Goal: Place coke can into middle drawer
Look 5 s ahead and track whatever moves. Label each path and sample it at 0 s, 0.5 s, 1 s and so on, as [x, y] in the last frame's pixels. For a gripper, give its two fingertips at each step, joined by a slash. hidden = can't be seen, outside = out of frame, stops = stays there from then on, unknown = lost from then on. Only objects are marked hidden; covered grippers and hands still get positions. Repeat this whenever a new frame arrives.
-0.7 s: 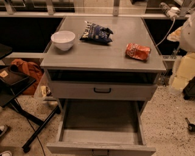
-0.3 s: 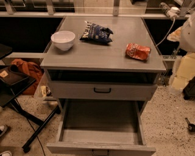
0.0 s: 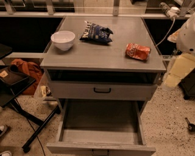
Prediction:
red coke can: [138, 51] [138, 51] [138, 51] [138, 51] [138, 51] [138, 51] [140, 53] [144, 54] [147, 61] [145, 71] [134, 80]
robot gripper: [166, 88]/[169, 39] [150, 77]/[165, 39] [142, 67]/[161, 38] [138, 59]/[158, 36] [133, 57]/[152, 37] [128, 54]/[144, 40] [129, 53]/[140, 44] [133, 54]/[140, 46] [135, 60]/[143, 51] [133, 68]/[141, 59] [123, 77]/[130, 70]

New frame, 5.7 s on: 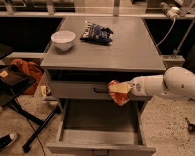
red coke can: [119, 93] [121, 99] [122, 112] [120, 125] [113, 129] [107, 131] [104, 130] [103, 128] stops
robot gripper: [110, 89]/[115, 85] [113, 94]/[118, 91] [116, 106]/[120, 104] [115, 119]/[119, 117] [108, 123]/[112, 121] [102, 125]/[106, 122] [100, 124]/[104, 121] [100, 121]/[105, 119] [102, 120]/[107, 118] [108, 122]/[113, 119] [113, 123]/[118, 120]

